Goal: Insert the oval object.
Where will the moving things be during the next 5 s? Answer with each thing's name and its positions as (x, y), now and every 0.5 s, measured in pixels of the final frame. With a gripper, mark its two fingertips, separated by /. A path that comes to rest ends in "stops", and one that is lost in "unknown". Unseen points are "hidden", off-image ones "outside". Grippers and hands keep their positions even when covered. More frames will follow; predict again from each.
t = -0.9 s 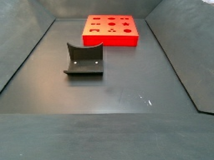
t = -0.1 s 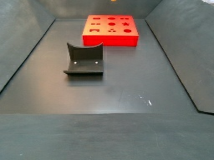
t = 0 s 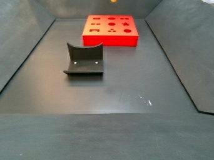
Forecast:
yellow oval peg: (114, 1) (115, 3) (115, 3) (115, 4) (114, 5) (111, 7) (109, 8) (111, 8) (112, 9) (112, 10) (111, 13)
robot gripper: outside outside outside outside (114, 2)/(114, 0) (111, 2)/(111, 0) (110, 3)/(110, 1) (111, 4)/(111, 2) (112, 5)/(112, 3) (112, 7)/(112, 5) (111, 11)/(111, 9)

